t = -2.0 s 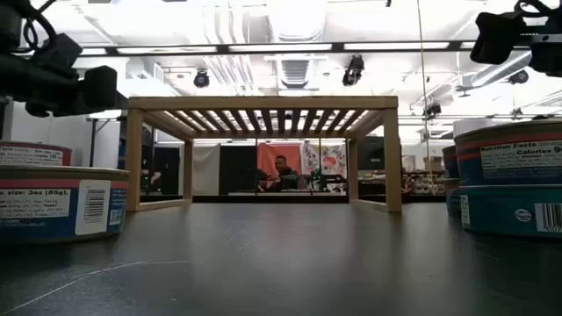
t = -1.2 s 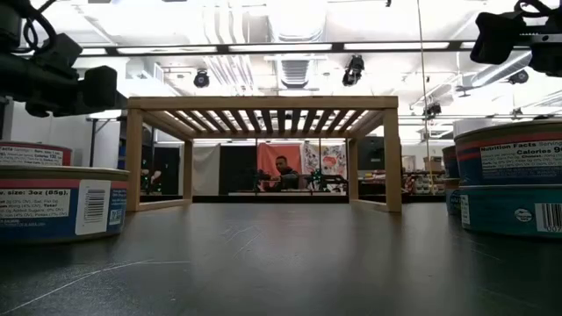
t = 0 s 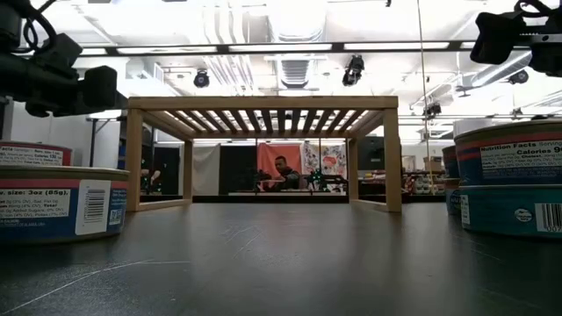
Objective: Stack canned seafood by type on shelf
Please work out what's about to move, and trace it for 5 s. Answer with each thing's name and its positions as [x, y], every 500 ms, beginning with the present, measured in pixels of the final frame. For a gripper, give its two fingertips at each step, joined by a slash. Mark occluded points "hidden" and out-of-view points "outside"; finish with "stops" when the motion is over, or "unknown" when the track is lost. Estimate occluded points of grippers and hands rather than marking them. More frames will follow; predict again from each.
left gripper: [127, 104]/[125, 99] [127, 104]/[125, 99] [127, 104]/[125, 99] [127, 104]/[125, 99] [127, 104]/[125, 99] [132, 94]/[131, 78] [137, 85]/[138, 57] [143, 76]/[146, 38] [155, 67]/[158, 30] [151, 77]/[163, 59] [160, 62]/[177, 55]
right gripper: [471, 57]/[473, 53] [471, 57]/[473, 53] [471, 57]/[473, 53] [471, 57]/[473, 53] [471, 57]/[473, 53] [459, 50]/[474, 35] [447, 43]/[474, 18] [432, 36]/[468, 3] [403, 25]/[435, 1] [411, 36]/[430, 1] [422, 50]/[431, 6]

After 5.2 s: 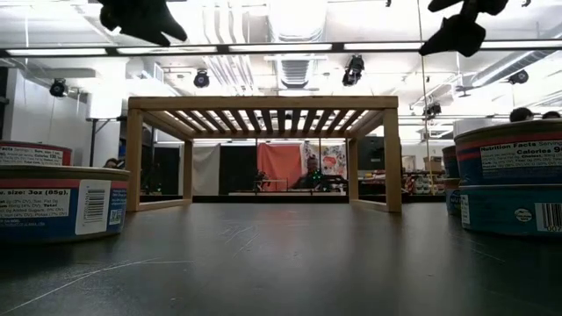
left gripper: [169, 45]/[186, 39] [172, 53]/[188, 48] [189, 78]/[200, 71] [186, 74]/[201, 65] [189, 83]/[206, 80] [189, 83]/[206, 81] [184, 96]/[195, 87] [177, 104]/[184, 88] [180, 103]/[188, 84] [187, 98]/[195, 77] [193, 93]/[201, 71]
right gripper: [420, 53]/[429, 9] [415, 74]/[421, 34] [436, 83]/[434, 46] [436, 76]/[443, 40] [430, 75]/[439, 42] [429, 75]/[436, 45] [427, 79]/[434, 48] [419, 89]/[426, 65] [420, 87]/[428, 60] [458, 86]/[457, 60] [499, 94]/[489, 68]

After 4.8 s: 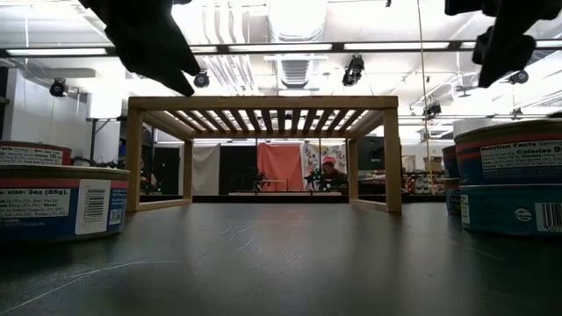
left gripper: [191, 95]/[199, 72] [196, 91]/[204, 69] [207, 81]/[215, 61] [213, 74]/[221, 55] [219, 68]/[227, 49] [222, 63]/[231, 42] [222, 68]/[230, 49] [223, 67]/[231, 49] [223, 66]/[231, 48] [224, 66]/[232, 47] [226, 59]/[232, 35]
right gripper: [480, 86]/[474, 61] [528, 106]/[512, 80] [532, 126]/[512, 85] [531, 128]/[519, 101] [531, 131]/[525, 117] [483, 119]/[486, 118] [464, 125]/[467, 124] [489, 133]/[493, 132] [492, 138]/[495, 136] [494, 142]/[498, 140] [480, 143]/[483, 142]

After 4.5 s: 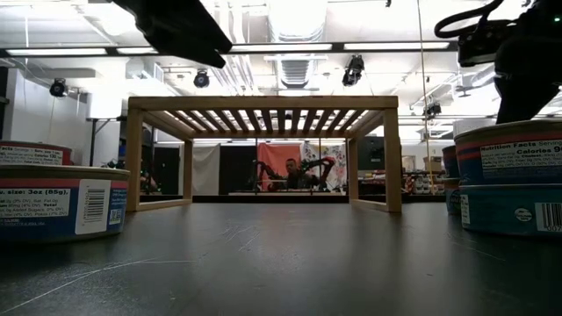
blue and pink salmon can: [487, 161] [487, 161] [487, 161] [487, 161] [480, 160] [456, 158] [452, 157] [450, 157] [440, 156] [437, 155] [434, 155]
blue and pink salmon can: [489, 197] [489, 197] [489, 197] [489, 197] [482, 197] [457, 197] [453, 197] [451, 197] [440, 197] [437, 197] [434, 197]
left gripper: [224, 66]/[232, 47] [226, 59]/[232, 35] [228, 53]/[233, 22] [229, 48]/[234, 14] [229, 48]/[233, 14] [229, 49]/[233, 13] [230, 48]/[233, 9] [234, 42]/[236, 1] [233, 44]/[236, 4] [232, 50]/[234, 10] [230, 56]/[232, 17]
right gripper: [494, 142]/[498, 140] [480, 143]/[483, 142] [465, 144]/[469, 144] [453, 147]/[458, 147] [442, 152]/[447, 152] [422, 143]/[426, 143] [437, 126]/[440, 127] [458, 131]/[462, 131] [451, 149]/[457, 149] [450, 148]/[462, 145] [448, 146]/[467, 142]

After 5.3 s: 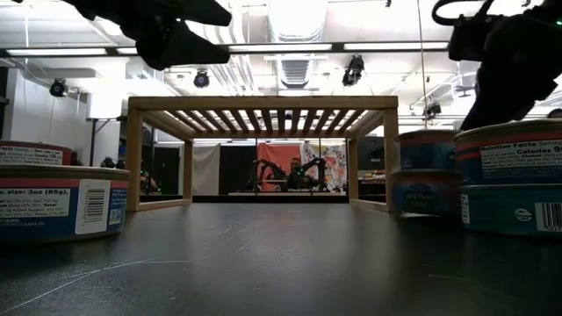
blue and pink salmon can: [440, 151] [440, 147] [436, 152] [427, 155] [427, 151] [421, 153] [390, 181] [371, 198] stops
blue and pink salmon can: [435, 193] [434, 190] [429, 194] [426, 197] [426, 197] [425, 197] [421, 197] stops
left gripper: [229, 58]/[231, 19] [229, 59]/[230, 21] [228, 59]/[230, 23] [228, 59]/[230, 23] [228, 59]/[228, 22] [228, 59]/[227, 21] [228, 59]/[227, 21] [223, 61]/[220, 25] [211, 67]/[204, 34] [191, 79]/[185, 54] [179, 98]/[179, 87]
right gripper: [453, 144]/[473, 139] [458, 144]/[478, 139] [450, 144]/[475, 139] [442, 142]/[471, 138] [447, 138]/[473, 136] [455, 138]/[478, 137] [468, 156]/[486, 153] [470, 166]/[484, 162] [455, 164]/[464, 161] [439, 157]/[444, 156] [427, 143]/[431, 144]

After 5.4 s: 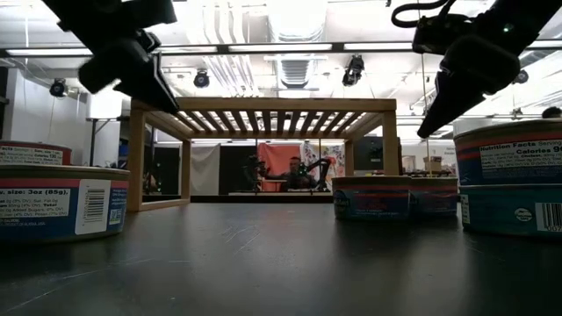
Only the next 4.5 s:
blue and pink salmon can: [419, 197] [419, 197] [419, 197] [419, 197] [419, 197] [419, 197] [420, 196] [427, 190] [450, 183] [447, 183]
left gripper: [177, 111]/[179, 107] [176, 110]/[178, 107] [184, 93]/[186, 89] [200, 54]/[202, 49] [212, 60]/[214, 55] [225, 66]/[227, 60] [235, 70]/[237, 64] stops
right gripper: [419, 134]/[422, 136] [421, 136]/[425, 138] [433, 146]/[438, 147] [442, 158]/[448, 158] [443, 162]/[456, 163] [445, 167]/[463, 168] [446, 172]/[470, 174] [445, 180]/[470, 182] [465, 185]/[487, 185] [474, 176]/[496, 176]

